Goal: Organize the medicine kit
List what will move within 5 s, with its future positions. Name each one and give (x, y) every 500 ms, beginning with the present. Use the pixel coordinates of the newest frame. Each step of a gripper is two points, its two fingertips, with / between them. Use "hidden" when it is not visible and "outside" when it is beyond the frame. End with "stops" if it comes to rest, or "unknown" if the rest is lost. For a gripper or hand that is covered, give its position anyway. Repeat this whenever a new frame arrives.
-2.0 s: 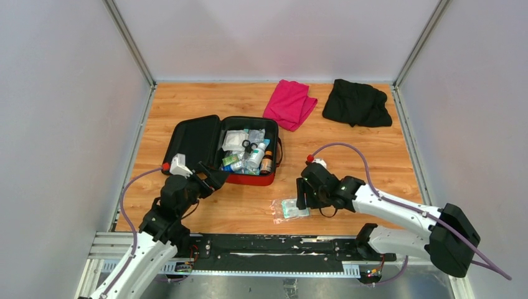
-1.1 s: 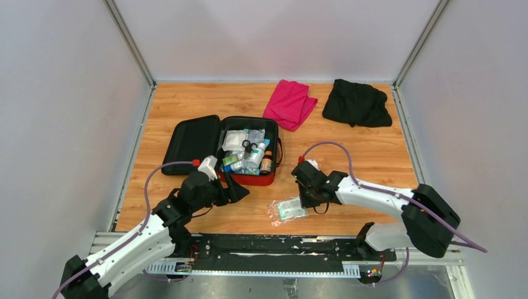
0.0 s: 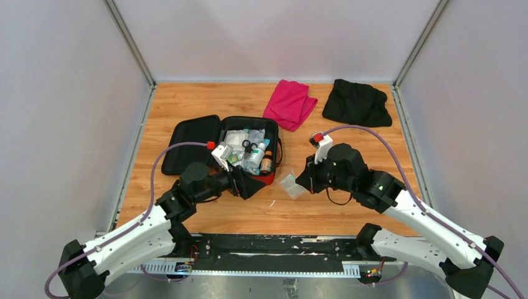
clear plastic packet: (290, 184) (288, 189) (286, 193) (285, 187) (278, 182) (276, 180) (287, 170) (302, 157) (304, 159) (298, 165) (295, 168)
robot's left gripper: (252, 174)/(265, 182) (263, 168)/(269, 191) (281, 184)/(281, 198) (284, 185)/(284, 186) (269, 179)/(269, 179) (269, 179)/(269, 179) (265, 163)/(266, 184) (243, 154)/(262, 159) (186, 174)/(198, 156) (190, 190)/(197, 171) (185, 172)/(188, 155)
robot's right gripper: (296, 180)/(296, 180) (293, 184)/(293, 184) (289, 188)/(289, 188) (295, 190)/(300, 179) (303, 191)/(308, 171) (286, 189)/(287, 173) (287, 178)/(287, 178) (310, 160)/(310, 160) (311, 167)/(311, 167) (305, 172)/(305, 172) (302, 176)/(302, 176)

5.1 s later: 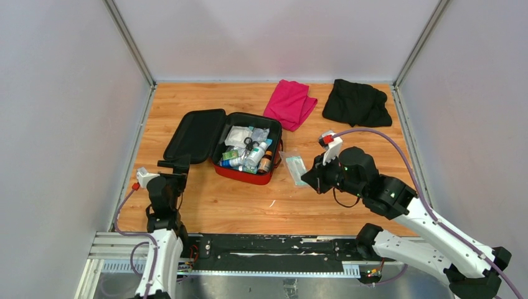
clear plastic packet: (295, 168) (295, 170) (296, 170) (296, 170) (295, 171) (295, 171) (295, 173) (294, 173) (292, 174) (289, 168) (285, 154)
red first aid case: (224, 145) (224, 145) (224, 145) (224, 144) (221, 138) (219, 134) (220, 134) (221, 133) (222, 132) (226, 134) (235, 138)
robot's left gripper: (184, 172)/(187, 155) (186, 172)/(189, 154) (186, 166)/(184, 148) (181, 150)/(177, 136) (175, 134)/(174, 124) (166, 128)/(173, 118) (166, 131)/(176, 121) (166, 127)/(176, 119) (167, 121)/(177, 116) (173, 124)/(178, 121) (183, 136)/(185, 135)

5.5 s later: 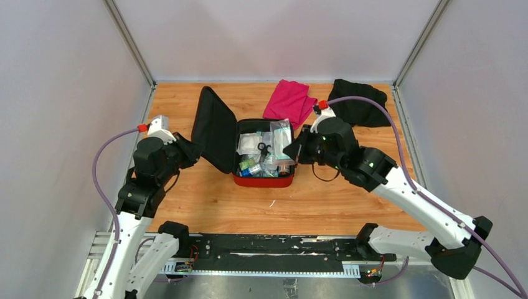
clear plastic packet: (281, 141) (269, 136) (271, 135) (272, 135) (269, 136) (259, 132) (252, 124) (248, 119) (244, 119) (242, 122) (243, 129)
red first aid case: (243, 141) (251, 144) (253, 144) (255, 144) (256, 144) (257, 143) (261, 143) stops
robot's left gripper: (202, 146)/(203, 145) (206, 152)/(217, 149) (207, 141)/(222, 137) (209, 130)/(222, 128) (207, 124)/(215, 123) (212, 124)/(216, 124) (220, 122)/(223, 122) (225, 121)/(227, 121) stops
robot's right gripper: (285, 150)/(285, 150) (270, 143)/(270, 143) (273, 143)/(273, 143) (275, 143)/(275, 143) (272, 143)/(272, 143) (262, 137)/(262, 137) (256, 129)/(256, 129) (251, 125)/(251, 125) (244, 125)/(244, 125) (237, 124)/(238, 124) (236, 122)/(244, 127)

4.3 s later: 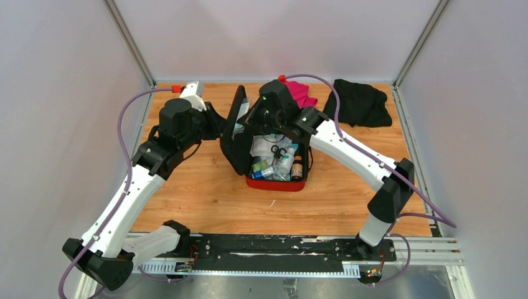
clear plastic packet: (242, 119) (243, 125) (243, 134) (244, 133) (245, 133) (246, 133) hidden hidden hidden hidden hidden
red first aid case: (264, 143) (264, 143) (264, 143) (264, 143) (265, 143) (267, 144) (275, 150) (278, 154) stops
robot's left gripper: (227, 122)/(230, 122) (227, 122)/(230, 122) (227, 122)/(230, 122) (227, 122)/(230, 122) (228, 123)/(230, 122) (231, 123)/(234, 123) (252, 130)/(265, 132) (253, 146)/(269, 149) (232, 158)/(252, 166) (236, 160)/(252, 173) (236, 161)/(250, 177)
robot's right gripper: (239, 122)/(239, 122) (236, 124)/(241, 127) (237, 121)/(246, 126) (242, 112)/(252, 116) (243, 122)/(252, 124) (259, 112)/(269, 114) (316, 146)/(326, 149) (332, 155)/(343, 159) (304, 169)/(314, 170) (300, 171)/(310, 173) (300, 173)/(310, 174)

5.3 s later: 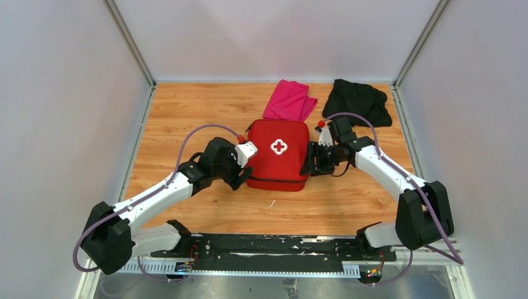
red first aid case: (278, 154) (278, 154) (278, 155) (277, 156) (276, 157) (272, 158) (270, 157) (270, 157) (266, 155) (259, 151) (255, 149)
robot's left gripper: (235, 165)/(246, 180) (239, 168)/(245, 176) (242, 171)/(243, 171) (242, 174)/(242, 174) (242, 178)/(243, 178) (237, 177)/(237, 177) (234, 175)/(234, 176) (235, 176)/(235, 176) (235, 176)/(235, 176) (233, 178)/(233, 178) (234, 181)/(235, 181)
robot's right gripper: (300, 174)/(310, 175) (300, 173)/(310, 174) (300, 173)/(310, 174) (300, 176)/(308, 179) (306, 171)/(317, 172) (287, 176)/(295, 165) (268, 189)/(269, 174) (260, 192)/(259, 180) (258, 182)/(258, 177) (255, 177)/(256, 175) (254, 175)/(254, 173)

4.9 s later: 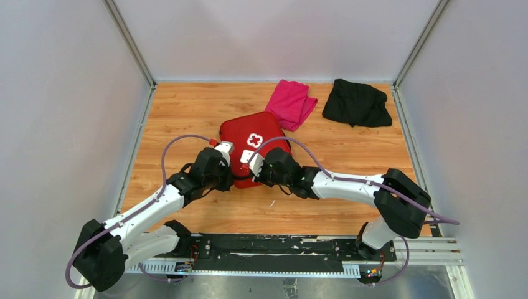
red first aid case: (255, 149) (253, 149) (252, 148) (254, 144) (254, 143) (257, 148) (265, 163) (268, 168) (268, 169) (268, 171) (270, 173)
robot's left gripper: (234, 182)/(234, 182) (230, 181)/(230, 181) (222, 174)/(223, 174) (218, 163)/(218, 164) (217, 163)/(218, 163) (217, 163)/(217, 163) (220, 163)/(221, 164) (223, 165)/(223, 165) (223, 167)/(223, 167) stops
robot's right gripper: (254, 175)/(255, 173) (262, 167)/(267, 157) (283, 126)/(294, 121) (270, 115)/(278, 110) (272, 112)/(275, 109) (283, 122)/(284, 121) (299, 158)/(306, 157) (286, 143)/(296, 136) (276, 134)/(284, 128) (274, 137)/(276, 135) (281, 138)/(281, 138)

